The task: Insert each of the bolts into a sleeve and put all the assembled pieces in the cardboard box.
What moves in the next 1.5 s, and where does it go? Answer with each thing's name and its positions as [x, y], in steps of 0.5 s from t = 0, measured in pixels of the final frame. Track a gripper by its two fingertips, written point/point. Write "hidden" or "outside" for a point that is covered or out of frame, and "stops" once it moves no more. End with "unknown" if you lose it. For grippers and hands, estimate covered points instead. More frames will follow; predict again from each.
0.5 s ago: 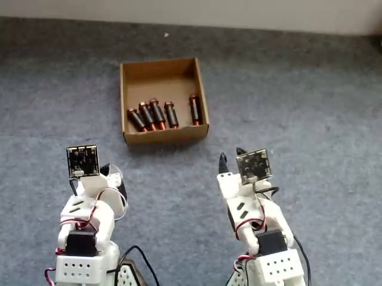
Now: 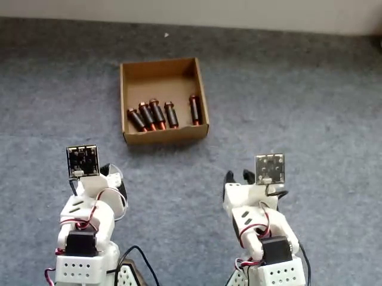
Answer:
left gripper: [109, 164]/[99, 166] [110, 193]/[102, 194] [111, 203]/[104, 204] [111, 203]/[104, 204]
right gripper: [230, 172]/[245, 170] [232, 200]/[245, 199] [242, 203]/[254, 204] [247, 203]/[259, 204]

